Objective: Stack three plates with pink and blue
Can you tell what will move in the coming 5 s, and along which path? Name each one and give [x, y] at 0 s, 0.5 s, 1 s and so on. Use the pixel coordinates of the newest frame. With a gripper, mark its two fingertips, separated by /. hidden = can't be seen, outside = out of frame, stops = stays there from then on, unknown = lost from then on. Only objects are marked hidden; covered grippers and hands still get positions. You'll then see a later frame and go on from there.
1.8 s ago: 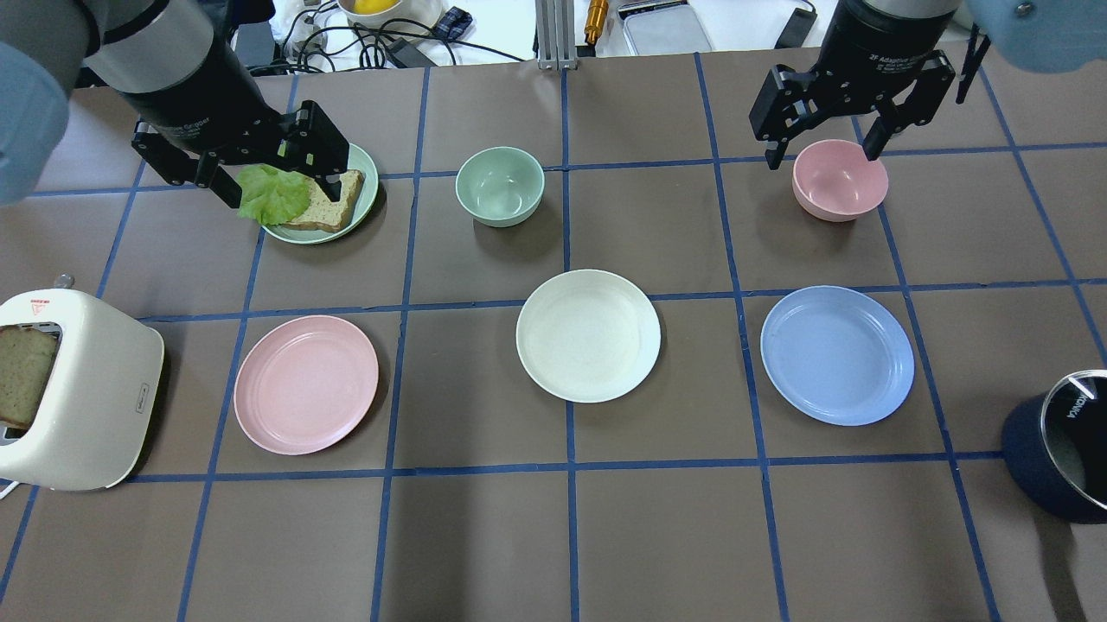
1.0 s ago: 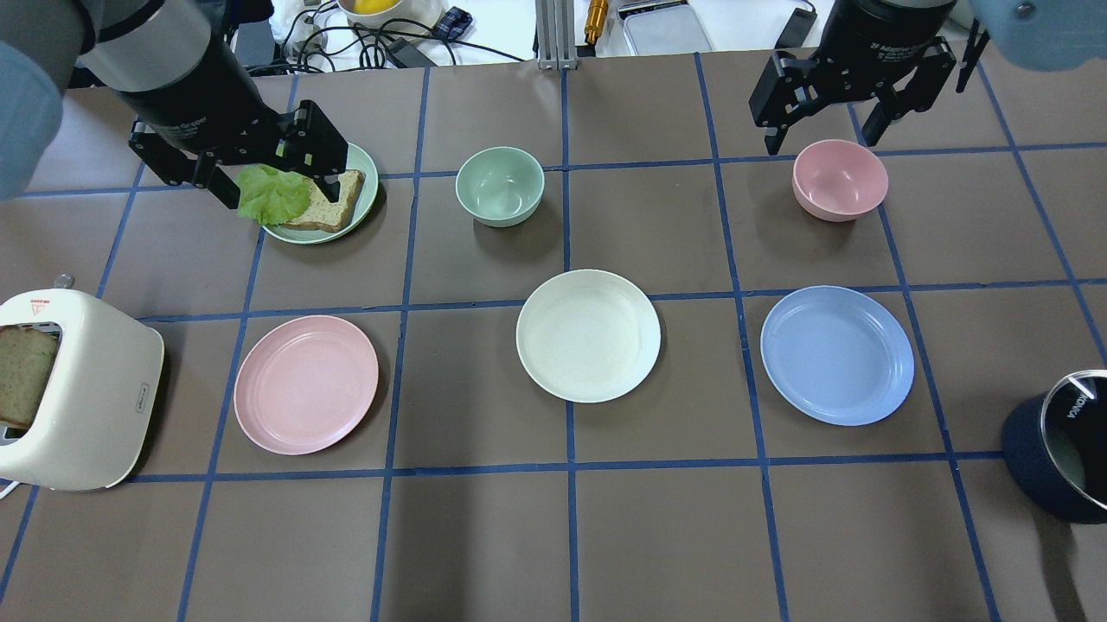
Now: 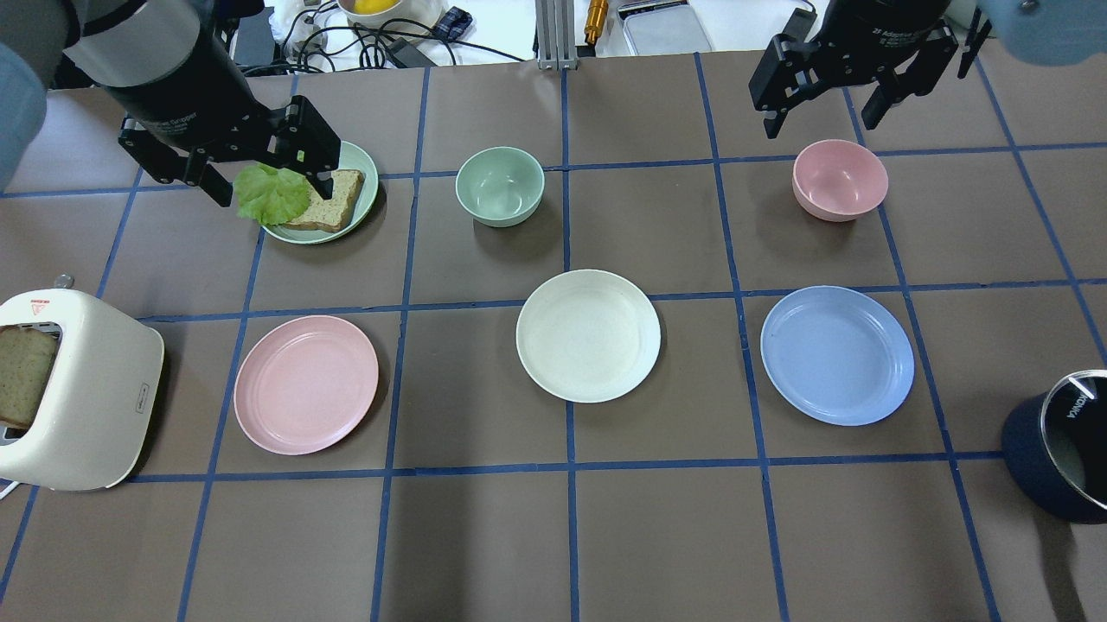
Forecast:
robot's left gripper: [233, 198]/[326, 191] [232, 197]/[324, 190] [230, 197]/[323, 190] [231, 197]/[323, 190] [232, 199]/[324, 191] [233, 203]/[326, 196] [232, 203]/[325, 196] [250, 239]/[337, 232] [304, 334]/[376, 329] [329, 369]/[395, 366] [347, 388]/[398, 385]
robot's right gripper: [774, 129]/[863, 123] [780, 122]/[870, 115] [783, 117]/[874, 109] [781, 129]/[870, 121] [824, 137]/[911, 126] [907, 170]/[989, 161] [926, 218]/[998, 210] [925, 266]/[992, 255] [908, 305]/[968, 295] [904, 316]/[949, 310] [902, 327]/[936, 324]

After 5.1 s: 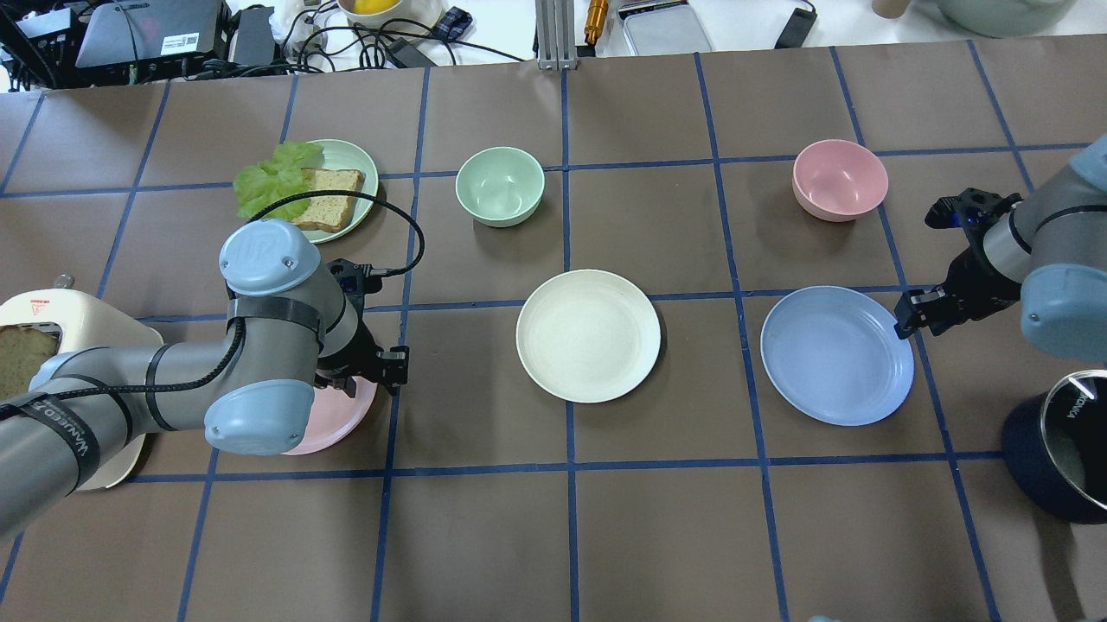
pink plate: [306, 384] [308, 376] [309, 368] [354, 339] [460, 320] [551, 333] [585, 350] [587, 339] stops
blue plate: [837, 354] [837, 354] [837, 354] [837, 354] [837, 354] [839, 348] [847, 334] [851, 321] [854, 312] [841, 299] [812, 284]
robot's left gripper: [351, 389]/[395, 387] [374, 391]/[377, 390] [376, 363]/[379, 363] [425, 321]/[428, 321] [529, 298]/[532, 297] [624, 310]/[627, 309] [657, 330]/[659, 330] [654, 326]/[666, 325] [598, 274]/[660, 264] [463, 223]/[536, 208] [342, 216]/[428, 206]
robot's right gripper: [901, 329]/[935, 326] [897, 339]/[922, 337] [896, 341]/[920, 339] [896, 344]/[915, 343] [897, 345]/[908, 345] [906, 337]/[909, 337] [915, 322]/[918, 322] [921, 310]/[924, 310] [925, 300]/[928, 300] [915, 293]/[918, 294] [895, 279]/[898, 279]

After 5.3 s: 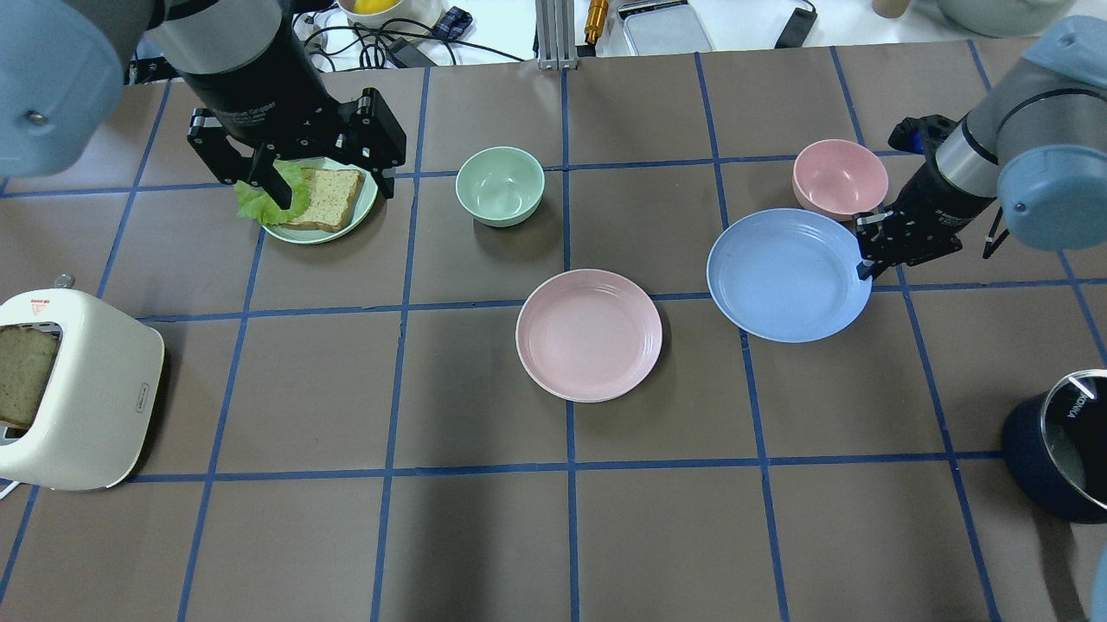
blue plate: [789, 275] [726, 280] [663, 286] [624, 295] [607, 307] [596, 314] [590, 320] [584, 326] [585, 329] stops
robot's left gripper: [294, 202]/[387, 192] [277, 212]/[368, 205] [266, 207]/[357, 200] stops
robot's right gripper: [865, 272]/[869, 273] [807, 268]/[811, 269] [734, 279]/[737, 280] [694, 298]/[697, 299] [676, 312]/[679, 312] [654, 318]/[657, 319] [652, 320]/[655, 320] [656, 322]/[659, 323] [661, 326]/[664, 327] [662, 325]/[665, 326] [647, 312]/[678, 320]

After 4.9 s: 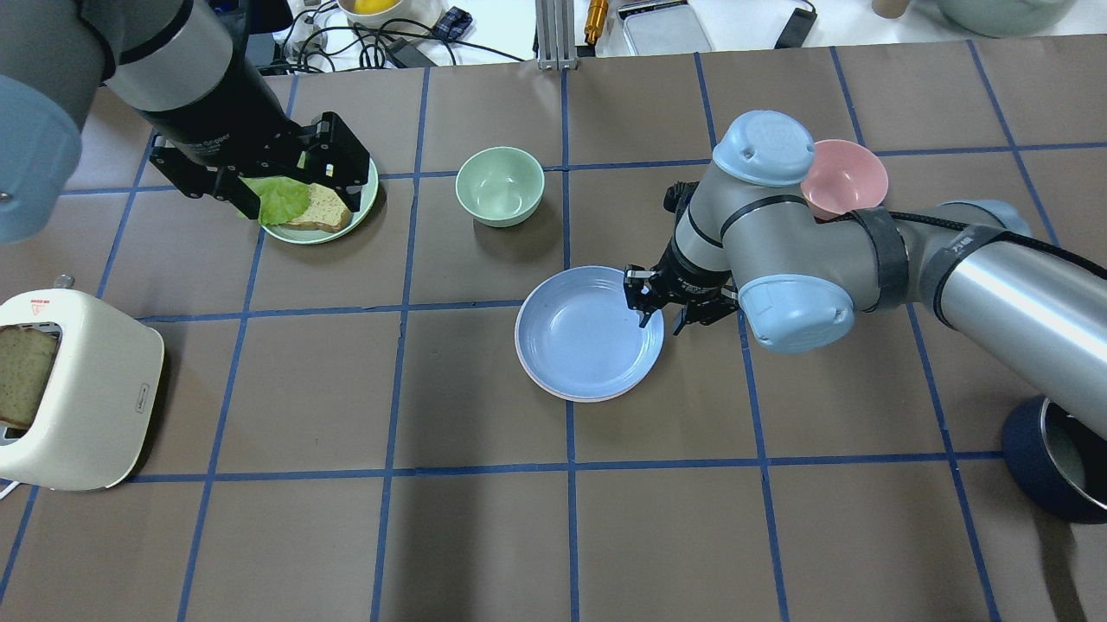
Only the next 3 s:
robot's right gripper: [650, 316]/[675, 322] [639, 278]/[691, 291] [662, 235]/[719, 242] [731, 190]/[793, 188] [806, 174]/[876, 163] [802, 188]/[883, 182] [776, 196]/[870, 199]

